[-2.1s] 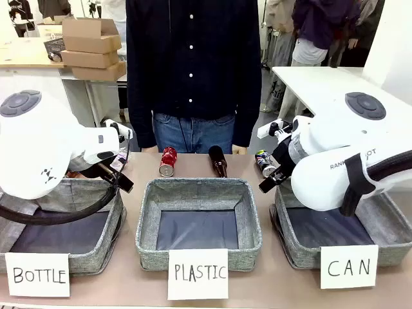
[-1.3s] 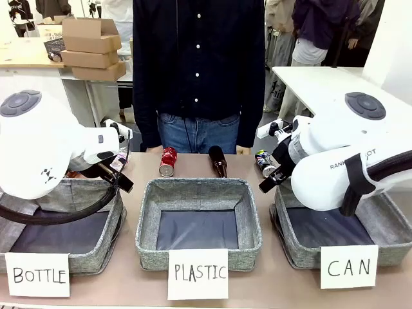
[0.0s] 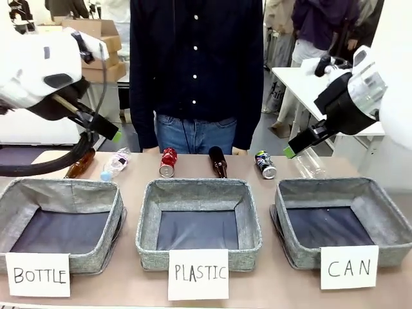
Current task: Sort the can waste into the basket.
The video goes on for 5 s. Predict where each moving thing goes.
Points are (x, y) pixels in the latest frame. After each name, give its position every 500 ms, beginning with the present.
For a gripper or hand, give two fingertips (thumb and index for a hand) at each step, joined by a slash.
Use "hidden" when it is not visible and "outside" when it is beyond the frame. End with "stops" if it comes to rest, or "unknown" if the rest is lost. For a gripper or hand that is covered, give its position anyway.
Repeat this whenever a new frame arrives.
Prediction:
brown glass bottle: (79, 163) (79, 163) (79, 163) (79, 163) (78, 157) (143, 33) (136, 40) (106, 87) (67, 230) (64, 229) (57, 231)
hand on the left: (159, 155)/(153, 162) (160, 155)/(154, 162) (159, 148)/(152, 154) (96, 144)/(75, 148) (89, 151)/(66, 153) (147, 35)/(133, 31) (144, 47)/(124, 51) (122, 100)/(92, 114) (74, 216)/(53, 236) (117, 178)/(103, 192) (143, 151)/(137, 158)
hand on the right: (234, 155)/(239, 162) (233, 155)/(238, 161) (232, 154)/(238, 161) (232, 154)/(238, 161) (233, 154)/(238, 160) (231, 153)/(237, 160) (232, 153)/(237, 160) (234, 153)/(239, 160) (236, 152)/(241, 156) (226, 152)/(231, 157) (217, 152)/(223, 158)
robot's left gripper: (115, 135)/(86, 117) (112, 122)/(98, 118) (3, 77)/(26, 107) (9, 81)/(29, 113) (0, 79)/(22, 112) stops
robot's right gripper: (313, 141)/(288, 152) (316, 138)/(301, 129) (361, 126)/(381, 90) (360, 133)/(377, 96) (363, 133)/(380, 96) (301, 119)/(283, 103) (307, 131)/(280, 127) (294, 135)/(269, 136) (272, 157)/(251, 159) (273, 160)/(251, 161) (270, 162)/(254, 163)

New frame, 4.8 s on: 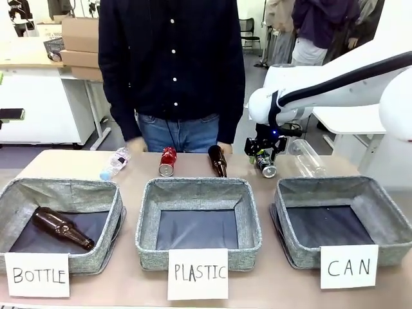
brown glass bottle: (62, 228) (50, 235) (42, 240) stops
dark brown glass bottle: (218, 162) (218, 162) (218, 162) (218, 162) (215, 162) hidden hidden hidden hidden (82, 198) (80, 228)
black patterned can: (266, 164) (266, 165) (268, 160) (297, 154) (346, 181) (339, 201) (321, 221) (312, 229) stops
hand on the left: (145, 151)/(140, 158) (140, 152)/(134, 159) (142, 152)/(136, 159) (152, 152)/(145, 159) (157, 153)/(151, 160) (155, 153)/(150, 160) (169, 117)/(166, 130) outside outside (94, 203)/(68, 216) (98, 216)/(70, 235)
hand on the right: (219, 152)/(225, 158) (214, 151)/(220, 157) (216, 151)/(222, 157) (213, 154)/(228, 160) (205, 162)/(224, 169) (201, 28)/(210, 28) outside outside outside (233, 153)/(238, 155) (229, 153)/(235, 154)
robot's right gripper: (265, 163)/(258, 164) (268, 164)/(257, 165) (269, 164)/(257, 165) (295, 140)/(283, 139) (336, 177)/(330, 179) (342, 185)/(333, 190) (341, 183)/(332, 189) (325, 163)/(321, 153) (325, 97)/(348, 63) (321, 111)/(339, 80) (323, 110)/(342, 78)

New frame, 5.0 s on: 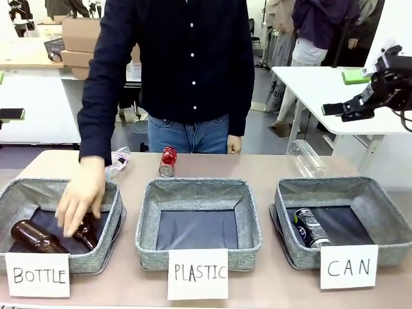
red can: (168, 162) (168, 162) (168, 162) (168, 162) (168, 162) (168, 162) (171, 162) (172, 162) (169, 161) (162, 155) (133, 150)
large clear plastic bottle: (309, 162) (309, 162) (309, 162) (309, 162) (309, 162) (309, 162) hidden hidden (201, 42) (194, 204) (197, 219)
hand on the left: (98, 216)/(70, 235) (156, 144)/(149, 151) (148, 148)/(142, 155) (140, 153)/(134, 159) (151, 152)/(145, 159) (158, 153)/(152, 159) (158, 153)/(152, 159) (158, 153)/(153, 159) (158, 152)/(152, 159) (156, 151)/(149, 158) (160, 150)/(153, 157)
hand on the right: (229, 153)/(235, 154) (223, 153)/(229, 157) (217, 153)/(223, 156) (211, 152)/(218, 155) (220, 149)/(224, 154) (292, 153)/(324, 154) outside outside (208, 39)/(216, 39) (202, 173)/(208, 191) (215, 149)/(218, 162)
robot's left gripper: (2, 80)/(23, 112) (2, 80)/(23, 112) (108, 118)/(94, 133) (154, 140)/(133, 147) (164, 149)/(141, 153) (180, 162)/(157, 166) (184, 164)/(164, 167) (180, 164)/(167, 166) (175, 168)/(169, 169) (169, 161)/(169, 161) (156, 152)/(156, 152)

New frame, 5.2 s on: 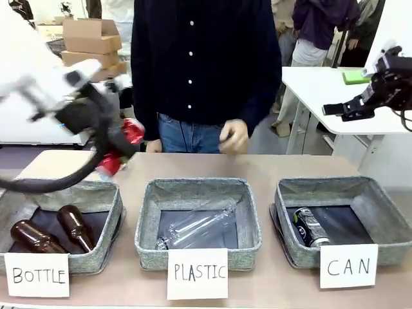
small plastic bottle with blue cap: (116, 164) (116, 164) (116, 164) (116, 164) (116, 164) (116, 164) hidden hidden hidden hidden (180, 162)
red can: (121, 147) (127, 147) (221, 151) (315, 162) (324, 190) (325, 200) (322, 234) (326, 236) stops
black patterned can: (312, 229) (312, 229) (312, 229) (312, 229) (312, 229) (315, 228) (332, 226) (339, 224) stops
hand on the left: (161, 150)/(154, 157) (150, 152)/(144, 159) (147, 153)/(140, 159) (147, 151)/(141, 157) (148, 145)/(140, 149) (140, 159)/(121, 160) (187, 129)/(184, 138) outside outside outside (194, 156)/(172, 165)
hand on the right: (221, 139)/(223, 150) (226, 150)/(230, 155) (225, 153)/(230, 157) (223, 153)/(229, 157) outside (233, 154)/(238, 160) (234, 154)/(239, 160) (233, 154)/(238, 160) (232, 154)/(238, 160) (232, 153)/(238, 160) (236, 154)/(241, 160)
robot's left gripper: (140, 162)/(140, 162) (141, 163)/(141, 163) (225, 163)/(225, 163) (326, 182)/(326, 182) (331, 208)/(330, 205) (332, 212)/(325, 202) (335, 212)/(320, 193) (308, 194)/(290, 180) (213, 161)/(197, 163) (110, 111)/(110, 132) (99, 100)/(104, 123)
robot's right gripper: (323, 110)/(342, 78) (323, 110)/(342, 78) outside outside outside outside outside outside (354, 82)/(348, 67) (279, 101)/(271, 71) (297, 132)/(286, 104)

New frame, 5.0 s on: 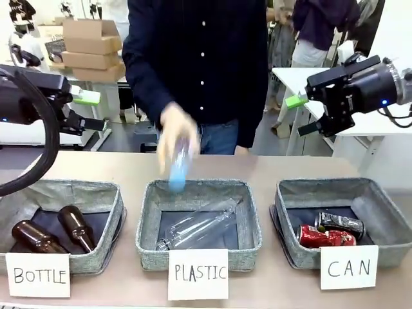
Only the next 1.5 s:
small plastic bottle with blue cap: (180, 162) (163, 228) stops
hand on the left: (194, 156)/(172, 165) (185, 202)/(163, 220) (160, 157)/(150, 165) (147, 151)/(141, 157)
hand on the right: (236, 154)/(241, 160) (238, 153)/(243, 156) (228, 154)/(234, 158) (224, 153)/(230, 156)

